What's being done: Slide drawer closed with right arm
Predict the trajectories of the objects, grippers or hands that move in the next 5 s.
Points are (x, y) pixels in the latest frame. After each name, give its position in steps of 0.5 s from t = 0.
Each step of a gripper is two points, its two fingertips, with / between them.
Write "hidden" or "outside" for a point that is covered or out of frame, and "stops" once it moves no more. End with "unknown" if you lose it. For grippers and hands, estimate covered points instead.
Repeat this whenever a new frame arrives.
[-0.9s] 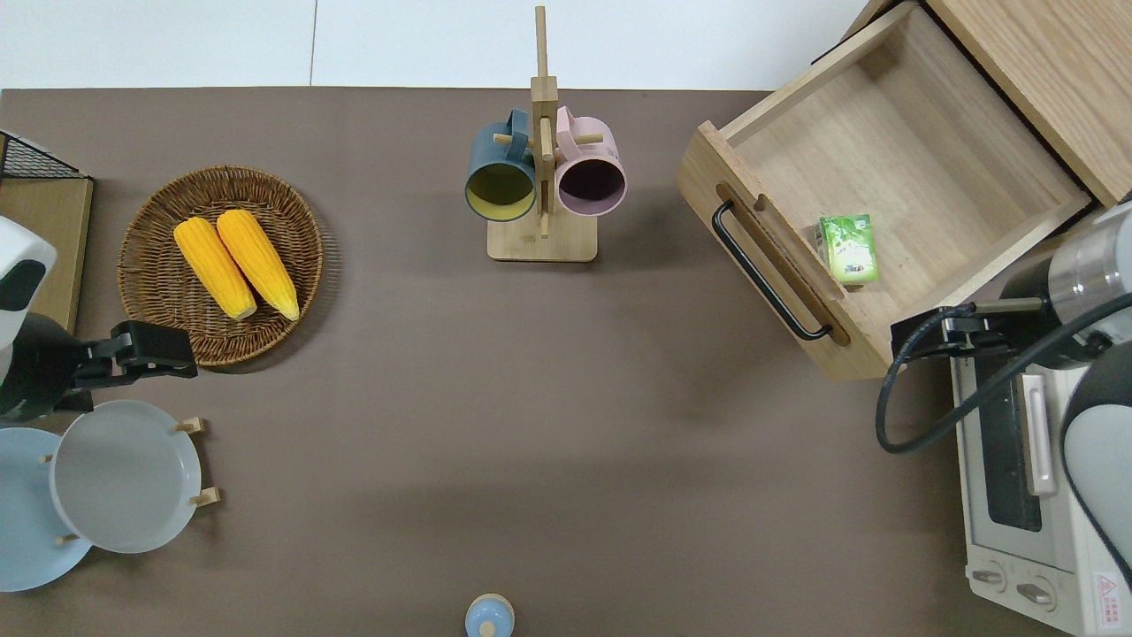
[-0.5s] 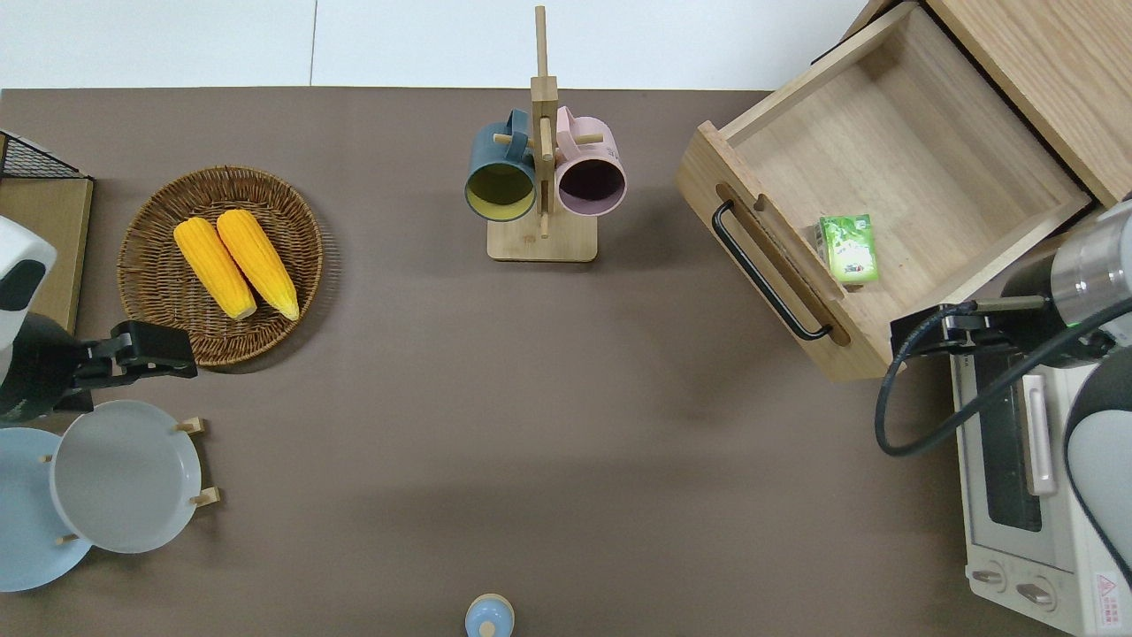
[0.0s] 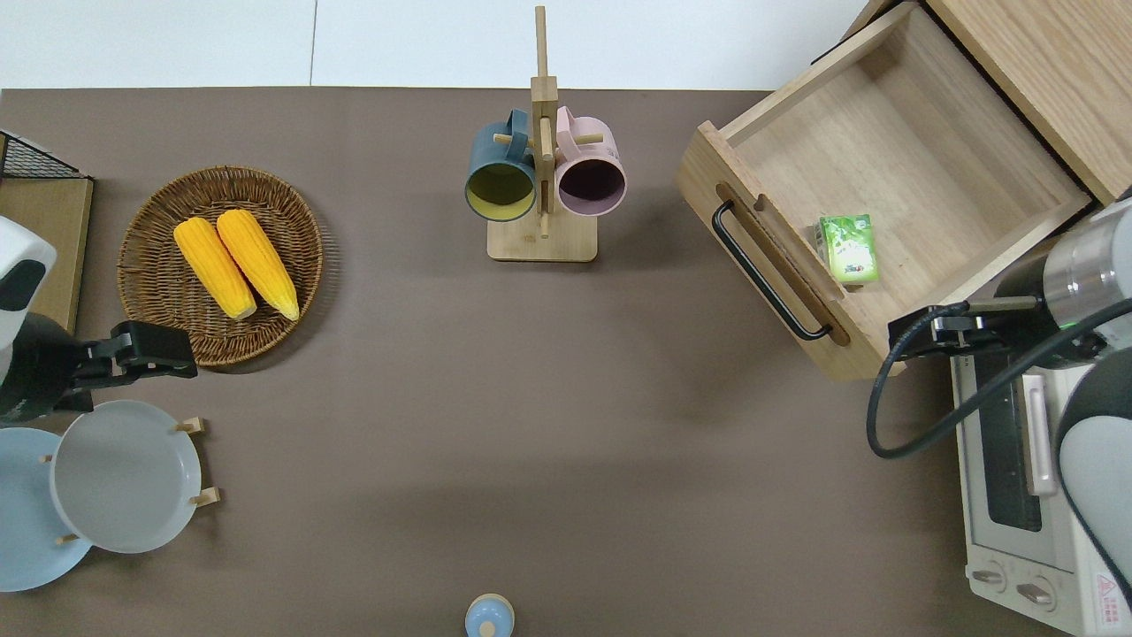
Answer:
wooden drawer with black handle: (879, 191) (879, 191) (879, 191) (879, 191) (879, 191) (879, 191) (879, 191) (879, 191) (893, 180) (941, 147) (984, 117)
small green packet: (849, 250) (849, 250) hidden hidden hidden hidden hidden hidden hidden hidden (960, 168)
right gripper: (888, 326)/(891, 356) (861, 329)/(865, 361) (809, 335)/(814, 363) (755, 341)/(761, 366) (700, 347)/(707, 368) (719, 321)/(727, 340) (737, 296)/(746, 313) (757, 270)/(768, 284) (780, 255)/(791, 269) (830, 225)/(840, 239) (876, 198)/(887, 212)

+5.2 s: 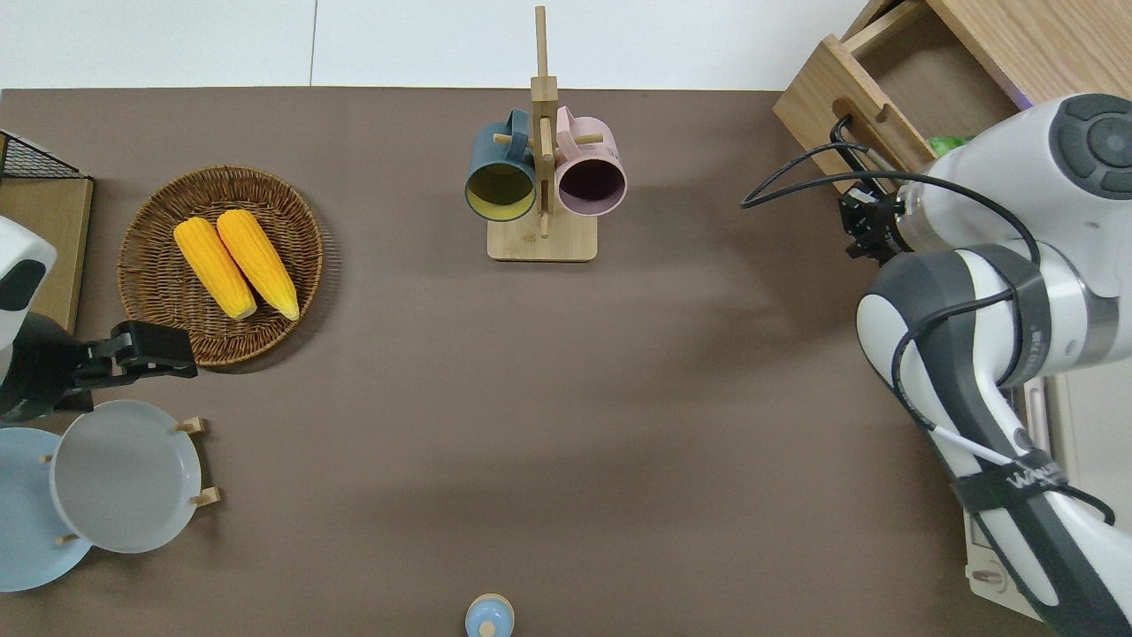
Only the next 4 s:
wooden drawer with black handle: (1001, 104) (1039, 78) (1054, 67) (1067, 57) stops
small green packet: (960, 168) (997, 143) hidden hidden hidden hidden hidden hidden hidden
right gripper: (895, 188)/(906, 202) (935, 164)/(945, 178) (953, 155)/(964, 169) (970, 146)/(981, 160) (962, 152)/(973, 167) (922, 180)/(933, 198) (843, 200)/(850, 223) (834, 259)/(838, 288) (860, 318)/(863, 350)

